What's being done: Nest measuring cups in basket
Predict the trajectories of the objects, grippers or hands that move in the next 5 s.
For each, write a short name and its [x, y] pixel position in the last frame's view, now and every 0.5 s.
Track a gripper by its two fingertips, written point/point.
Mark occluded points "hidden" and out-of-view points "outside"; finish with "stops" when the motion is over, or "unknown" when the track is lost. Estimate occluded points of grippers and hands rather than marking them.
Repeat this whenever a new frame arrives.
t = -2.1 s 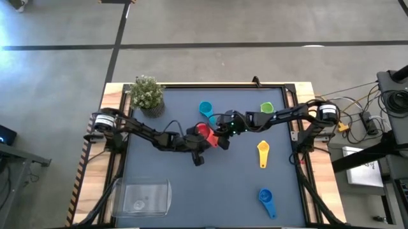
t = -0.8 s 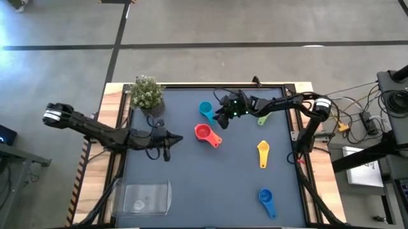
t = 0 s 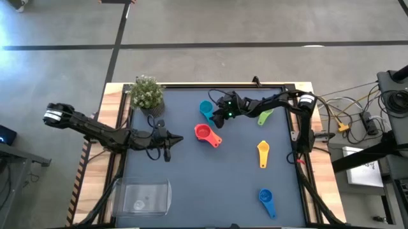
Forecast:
teal measuring cup: [208, 111] [205, 109] [205, 111] [205, 127] [207, 131] stops
robot's right gripper: [210, 118]/[213, 114] [210, 113]/[210, 113] [212, 118]/[212, 118] [215, 131]/[215, 131] [215, 134]/[215, 134] [213, 135]/[213, 135] [215, 135]/[215, 134] [220, 140]/[219, 137] [235, 143]/[233, 138] [250, 165]/[248, 159] [254, 159]/[254, 153]

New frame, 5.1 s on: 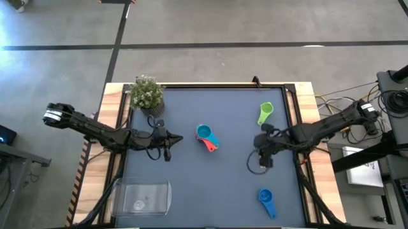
robot's right gripper: [253, 150]/[254, 144] [257, 118]/[260, 114] [254, 111]/[259, 108] [253, 107]/[258, 104] [260, 107]/[265, 104] [259, 110]/[263, 108] [260, 111]/[263, 109] [262, 110]/[262, 110] [259, 107]/[259, 107] [258, 110]/[262, 107] [258, 111]/[261, 109]

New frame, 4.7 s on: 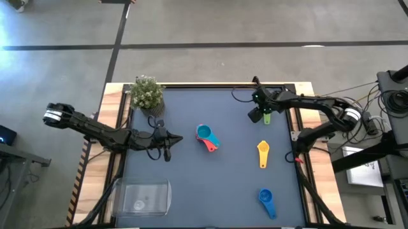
green measuring cup: [267, 111] [256, 114] [244, 117] [233, 120] [224, 126] [216, 132] [210, 135] stops
robot's right gripper: [257, 111]/[261, 108] [259, 108]/[259, 107] [244, 113]/[244, 113] [223, 125]/[223, 125] [208, 135]/[208, 135] [204, 137]/[204, 137] [203, 137]/[203, 136] [206, 139]/[207, 132] [229, 153]/[228, 146] [260, 174]/[259, 166] [268, 187]/[267, 180]

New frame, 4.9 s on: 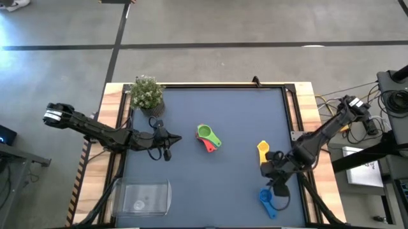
blue measuring cup: [267, 202] [267, 202] [268, 202] [269, 199] [251, 181] [229, 160] [215, 143] [210, 135] stops
robot's left gripper: [182, 137]/[182, 137] [182, 137]/[182, 137] [182, 137]/[182, 137] [182, 137]/[182, 137] [182, 137]/[182, 137] [182, 141]/[182, 141] [179, 141]/[179, 141] [175, 141]/[175, 141] stops
robot's right gripper: [267, 186]/[266, 179] [271, 192]/[269, 185] [268, 195]/[267, 188] [268, 190]/[268, 188] [250, 173]/[250, 173] [226, 144]/[226, 144] [210, 135]/[210, 135] [208, 123]/[208, 123] [205, 123]/[205, 122] [215, 129]/[215, 124] [235, 141]/[235, 136]

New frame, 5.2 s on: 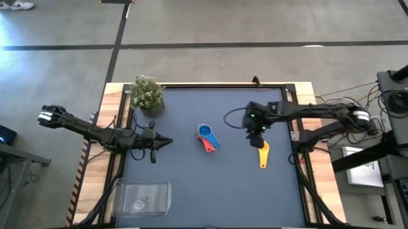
yellow measuring cup: [263, 153] [263, 153] [263, 153] [259, 151] [255, 150] [236, 143] [218, 138] [210, 135] [207, 135] stops
robot's right gripper: [246, 138]/[246, 134] [253, 143]/[253, 138] [262, 143]/[264, 139] [263, 146]/[265, 141] [261, 142]/[261, 142] [236, 131]/[237, 130] [217, 128]/[217, 128] [209, 126]/[209, 125] [205, 128]/[205, 126] [207, 123]/[207, 118] [211, 136]/[210, 130]

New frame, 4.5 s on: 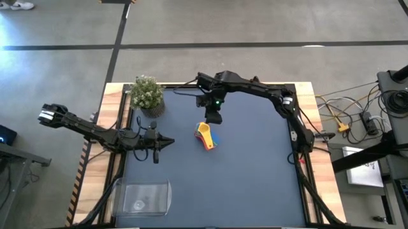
robot's right gripper: [207, 123]/[207, 118] [211, 136]/[210, 130] [214, 132]/[214, 126] [214, 139]/[215, 128] [209, 144]/[212, 132] [206, 141]/[209, 129] [207, 135]/[210, 122] [209, 137]/[212, 124] [208, 138]/[212, 125] [204, 138]/[208, 125] [202, 137]/[207, 125]

